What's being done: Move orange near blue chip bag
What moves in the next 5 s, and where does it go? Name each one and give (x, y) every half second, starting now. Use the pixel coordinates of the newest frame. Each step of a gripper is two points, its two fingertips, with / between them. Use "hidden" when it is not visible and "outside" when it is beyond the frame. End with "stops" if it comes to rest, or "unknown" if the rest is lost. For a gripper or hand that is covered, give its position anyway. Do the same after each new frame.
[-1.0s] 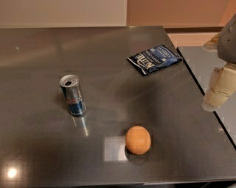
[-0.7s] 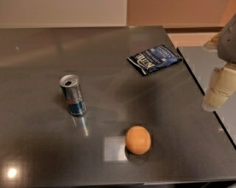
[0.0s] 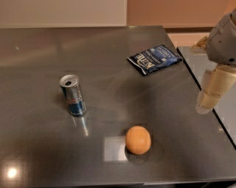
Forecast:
orange: (138, 140) (138, 140) (138, 140) (138, 140) (138, 140) (138, 138) (139, 131) (148, 104) (156, 80) (163, 70) (169, 65)
robot gripper: (191, 50)/(201, 111) (167, 67)/(189, 129) (149, 85)/(177, 151) (135, 101)/(166, 167) (129, 110)/(156, 168) (128, 116)/(148, 161) (132, 118)/(143, 147) (143, 92)/(149, 118) (153, 70)/(155, 93) (160, 62)/(161, 81) (165, 58)/(166, 75)

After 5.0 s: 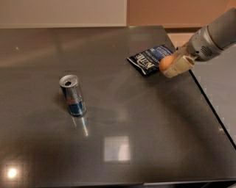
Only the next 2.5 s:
robot gripper: (165, 58)/(166, 75) (165, 59)/(166, 75) (165, 59)/(165, 75) (165, 59)/(166, 76) (166, 59)/(165, 79) (167, 58)/(165, 82)

